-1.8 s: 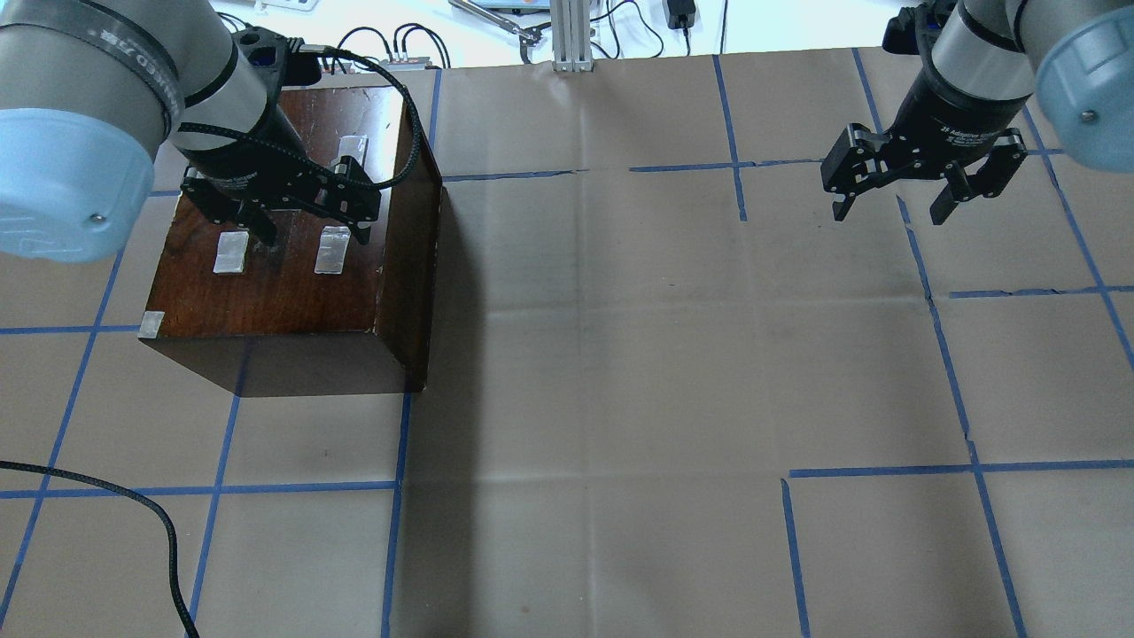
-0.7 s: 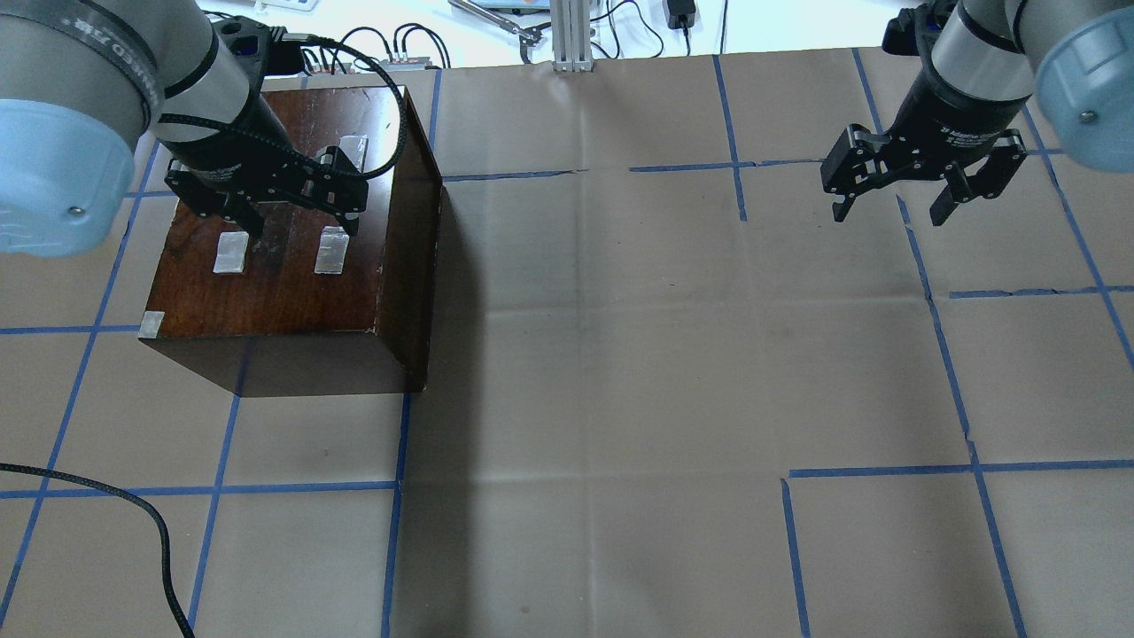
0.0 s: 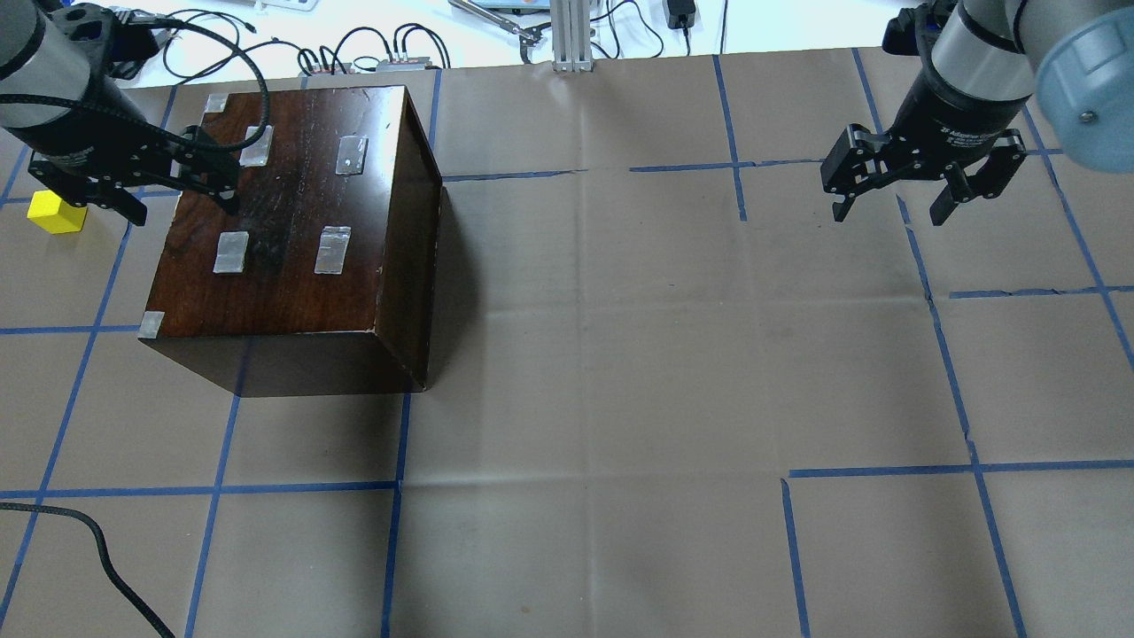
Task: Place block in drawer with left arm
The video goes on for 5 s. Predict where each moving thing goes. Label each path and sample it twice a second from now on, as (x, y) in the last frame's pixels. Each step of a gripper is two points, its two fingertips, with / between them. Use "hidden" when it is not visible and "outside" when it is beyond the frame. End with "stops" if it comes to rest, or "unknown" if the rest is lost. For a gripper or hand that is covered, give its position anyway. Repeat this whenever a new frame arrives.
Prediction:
robot's left gripper: (149, 218)/(236, 207) (89, 222)/(171, 208) (39, 222)/(119, 212) (38, 228)/(112, 218) (52, 227)/(118, 221) (64, 229)/(122, 220) (95, 232)/(146, 220) (113, 242)/(160, 228) (126, 248)/(172, 234) (135, 251)/(181, 236) (140, 251)/(185, 236)

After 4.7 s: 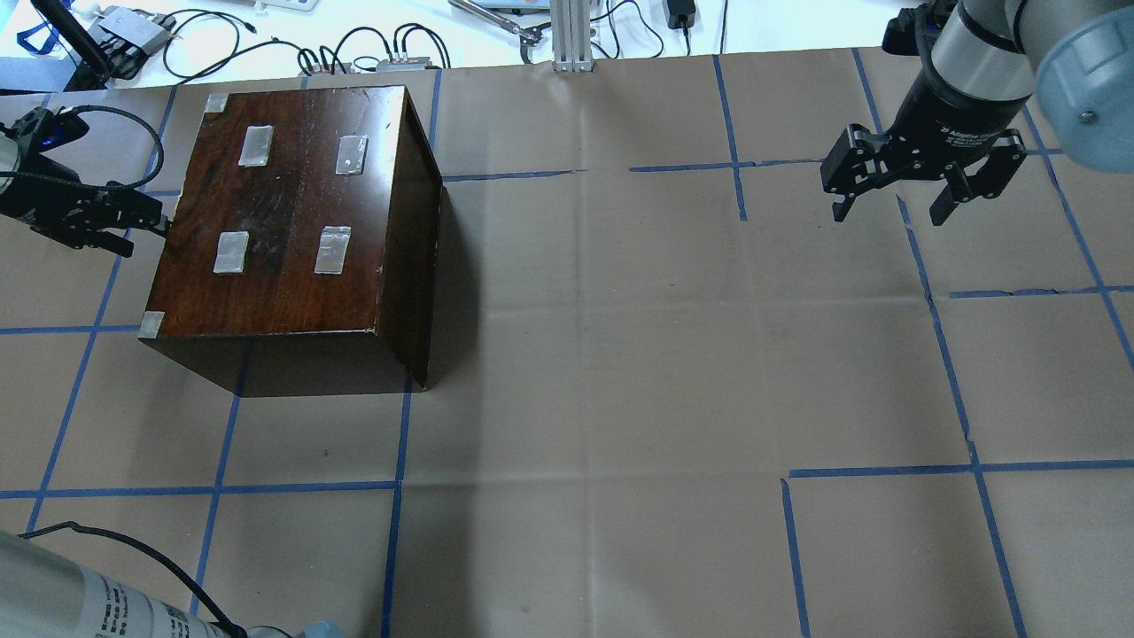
wooden drawer: hidden hidden (216, 236) (209, 236) (204, 236) (193, 237) (181, 238) (176, 239) stops
robot's left gripper: (137, 250)/(182, 235) (141, 251)/(186, 237) (139, 246)/(184, 232) (124, 231)/(171, 218) (122, 232)/(168, 218) (114, 241)/(160, 226) (94, 248)/(142, 233) (80, 244)/(130, 231) (69, 234)/(120, 221) (72, 237)/(123, 223) (77, 240)/(127, 227)

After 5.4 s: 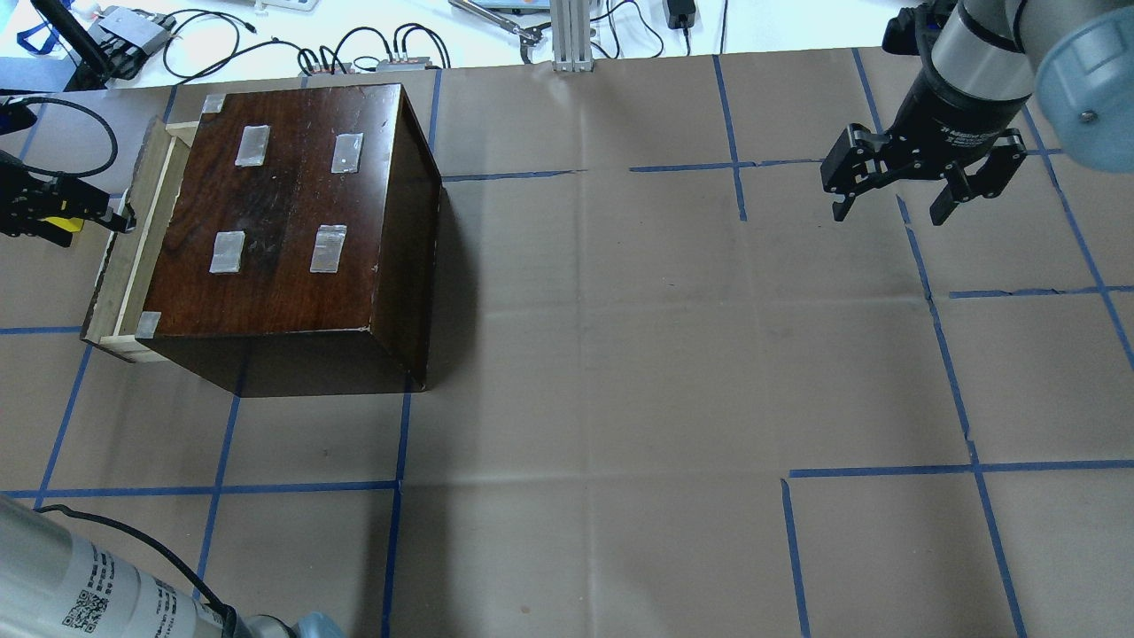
wooden drawer: (167, 241) (157, 243) (147, 244) (140, 245) stops
robot's left gripper: (74, 240)/(124, 227) (61, 245)/(114, 233) (38, 255)/(91, 241) (33, 256)/(87, 243) (7, 247)/(64, 236) outside/(24, 227) outside outside outside outside/(31, 193) (10, 213)/(58, 208)

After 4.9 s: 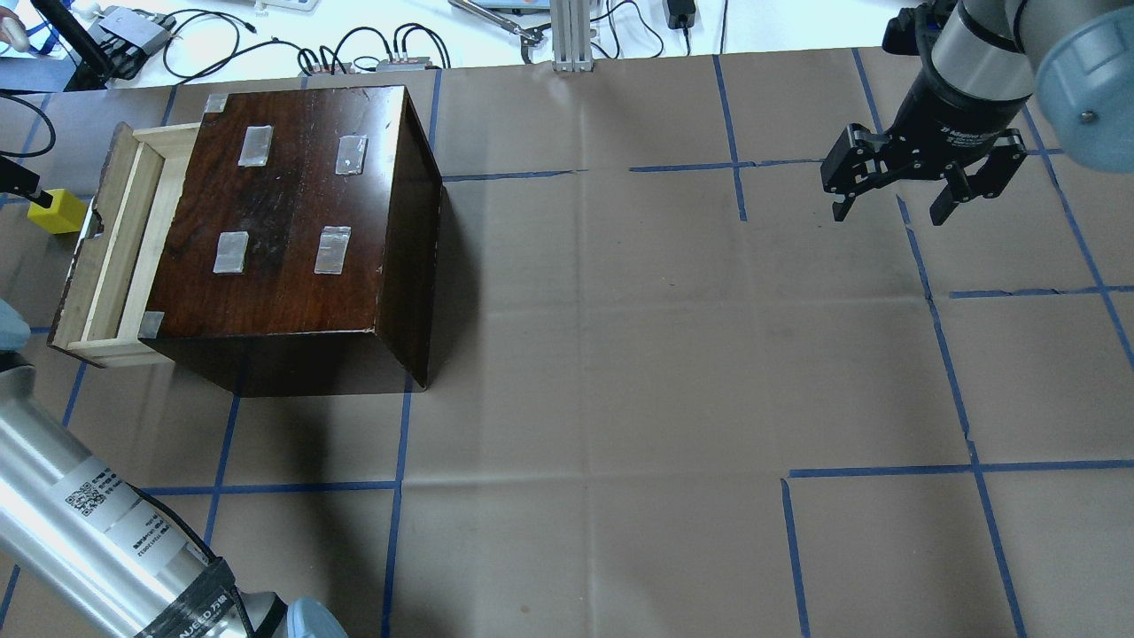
yellow block: (57, 211) (57, 211) (57, 211) (52, 208) (23, 191) hidden (28, 207) (80, 211) (125, 221) (134, 233) (143, 245)
robot's left gripper: (0, 207)/(49, 202) (27, 219)/(72, 214) (37, 214)/(77, 210) (43, 209)/(70, 207) (12, 193)/(42, 191) outside outside/(1, 203) (76, 208)/(115, 202) (120, 222)/(157, 216) (126, 227)/(164, 221) (78, 202)/(147, 192)

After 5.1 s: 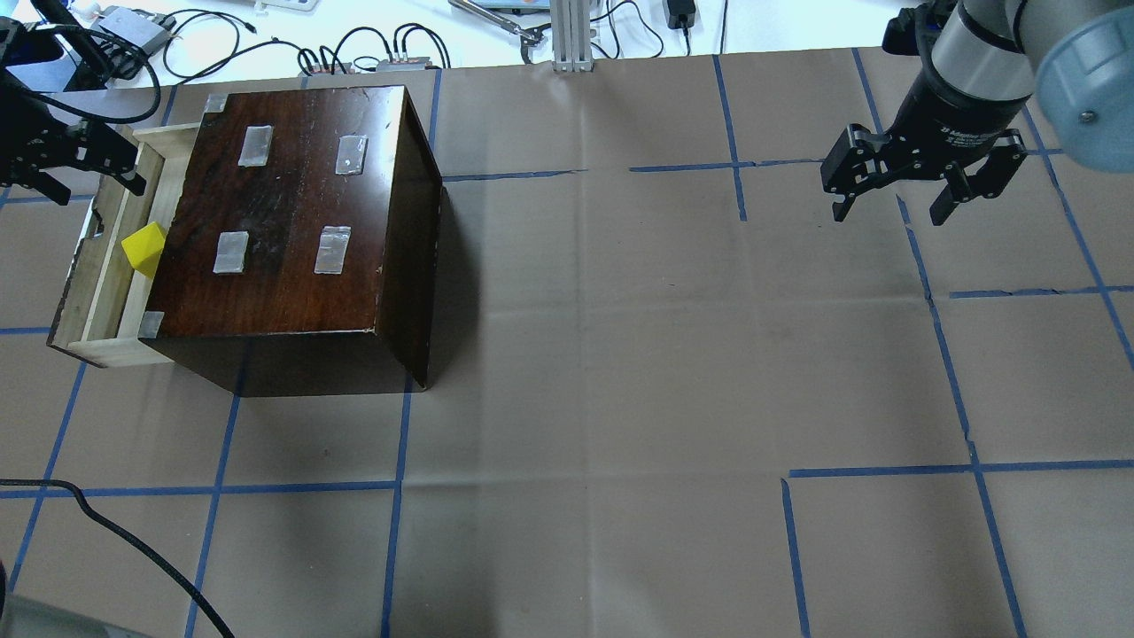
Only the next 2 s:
robot's left gripper: (69, 199)/(139, 188) (62, 195)/(142, 177) (135, 221)/(222, 195) (212, 261)/(302, 239) (261, 266)/(351, 249)

